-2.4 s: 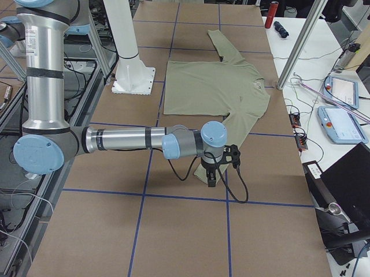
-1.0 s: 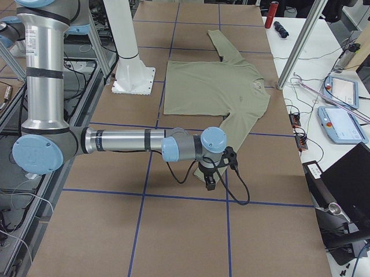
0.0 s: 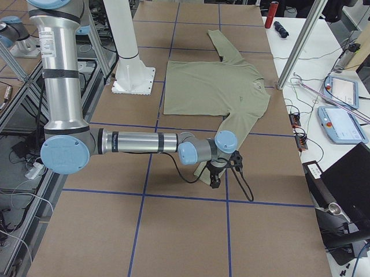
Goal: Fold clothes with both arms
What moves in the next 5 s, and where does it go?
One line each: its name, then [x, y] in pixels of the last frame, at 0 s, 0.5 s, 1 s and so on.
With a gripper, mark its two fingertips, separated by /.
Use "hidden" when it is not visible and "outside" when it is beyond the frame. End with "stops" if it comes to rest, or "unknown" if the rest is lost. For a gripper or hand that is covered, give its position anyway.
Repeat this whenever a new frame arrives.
olive green long-sleeve shirt: [220, 96] [220, 96] [220, 96] [220, 96] [220, 96] [220, 96] [220, 95] [219, 92] [219, 88] [217, 85] [217, 85]
robot's right gripper: [209, 168]/[212, 185] [210, 175]/[210, 191] [210, 177]/[209, 191] [210, 180]/[210, 189] [210, 182]/[210, 183] [213, 175]/[213, 175] [220, 145]/[220, 145] [231, 104]/[231, 104] [232, 63]/[232, 64] [228, 48]/[228, 49] [229, 51]/[228, 54]

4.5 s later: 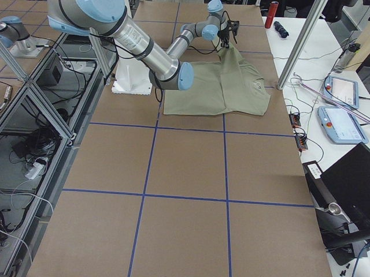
robot's left gripper: outside outside outside outside [214, 11]/[212, 15] [214, 25]/[214, 28] [215, 28]/[214, 32] [215, 29]/[215, 33] stops
robot's right gripper: [228, 48]/[228, 49] [229, 51]/[228, 54] [228, 47]/[227, 53] [231, 51]/[227, 61] [231, 72]/[226, 84] [230, 85]/[226, 98] [229, 86]/[226, 99] [229, 85]/[226, 98] [229, 84]/[225, 97] stops

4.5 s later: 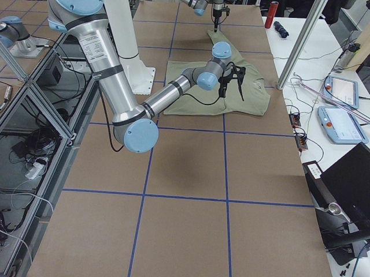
robot's left gripper: [215, 30]/[215, 32] [216, 31]/[216, 32] [216, 31]/[216, 32] [216, 30]/[216, 32] [216, 30]/[215, 33] [216, 30]/[216, 32] [217, 31]/[217, 31] [220, 30]/[220, 30] [224, 37]/[224, 37] [230, 56]/[230, 56] [226, 80]/[226, 80]
robot's right gripper: [228, 84]/[224, 97] [227, 84]/[223, 97] [227, 84]/[223, 97] [227, 84]/[223, 97] [227, 83]/[223, 97] [227, 82]/[223, 96] [227, 82]/[223, 96] [225, 85]/[221, 99] [226, 98]/[223, 112] [227, 116]/[226, 131] [228, 125]/[227, 142]

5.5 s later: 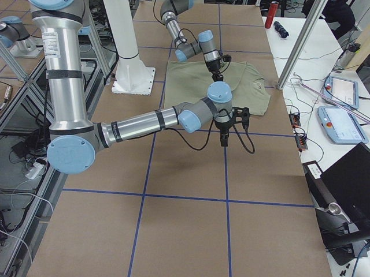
robot's left gripper: [222, 90]/[222, 90] [227, 92]/[227, 92] [231, 92]/[231, 92] [232, 94]/[233, 94] [229, 92]/[233, 93] [220, 82]/[223, 83] [210, 65]/[211, 65] [204, 55]/[204, 54] [202, 52]/[203, 52] stops
robot's right gripper: [227, 128]/[226, 145] [227, 128]/[226, 145] [227, 128]/[226, 144] [226, 128]/[225, 145] [226, 126]/[225, 142] [217, 111]/[213, 126] [202, 99]/[195, 111] [179, 98]/[171, 109] [170, 103]/[161, 113] [168, 106]/[160, 115] [168, 106]/[160, 115]

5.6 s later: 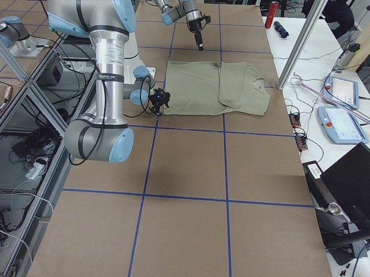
robot's left gripper: [202, 51]/[203, 51] [201, 50]/[202, 50] [201, 50]/[202, 50] [200, 48]/[201, 48] [200, 48]/[201, 48] [189, 53]/[190, 54] [176, 56]/[179, 59] [170, 58]/[173, 63] [169, 60]/[171, 64] [170, 60]/[172, 64] [170, 62]/[171, 63]
robot's right gripper: [168, 108]/[161, 115] [168, 109]/[162, 115] [168, 110]/[162, 116] [166, 112]/[165, 114] [166, 110]/[166, 111] stops

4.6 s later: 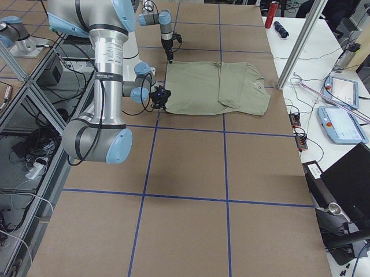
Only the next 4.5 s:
olive green long-sleeve shirt: [215, 88] [215, 88] [214, 88] [210, 85] [205, 84] [200, 83] [208, 83] [216, 84] [223, 85] [225, 86]
robot's left gripper: [170, 61]/[172, 64] [170, 62]/[171, 63] [170, 59]/[170, 59] [164, 51]/[164, 51] [158, 49]/[158, 49] [160, 46]/[160, 46] [186, 45]/[187, 45] [214, 44]/[214, 45] [228, 47]/[228, 47] [235, 53]/[235, 53]
robot's right gripper: [165, 110]/[165, 110] [165, 110]/[165, 110] [165, 109]/[165, 109] [159, 102]/[158, 103] [149, 98]/[149, 99] [153, 96]/[153, 97] [174, 95]/[173, 96] [205, 100]/[205, 101] [228, 107]/[228, 107] [239, 110]/[238, 110]

